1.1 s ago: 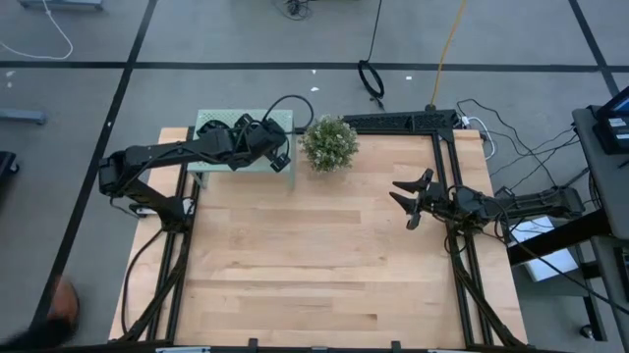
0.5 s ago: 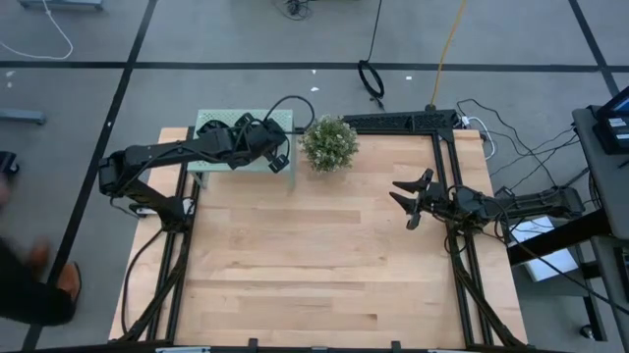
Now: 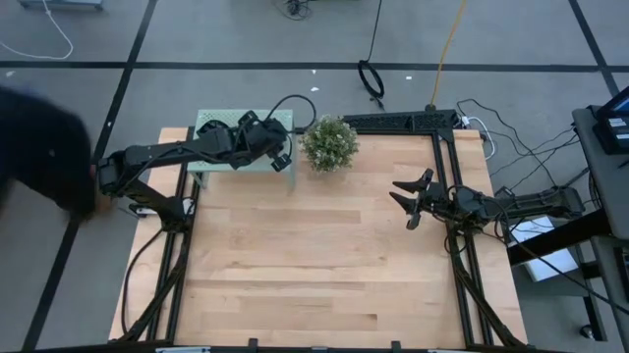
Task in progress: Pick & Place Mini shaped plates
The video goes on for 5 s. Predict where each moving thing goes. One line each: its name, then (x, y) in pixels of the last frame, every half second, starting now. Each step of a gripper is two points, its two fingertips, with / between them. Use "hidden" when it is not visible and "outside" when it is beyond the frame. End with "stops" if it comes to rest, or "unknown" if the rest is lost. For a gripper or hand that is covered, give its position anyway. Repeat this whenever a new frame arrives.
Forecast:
robot's left gripper: (276, 132)/(281, 138) (285, 124)/(291, 132) (235, 126)/(241, 134) (237, 171)/(237, 179) (236, 180)/(235, 189) (225, 183)/(223, 192) (227, 178)/(227, 186) (232, 173)/(234, 181) stops

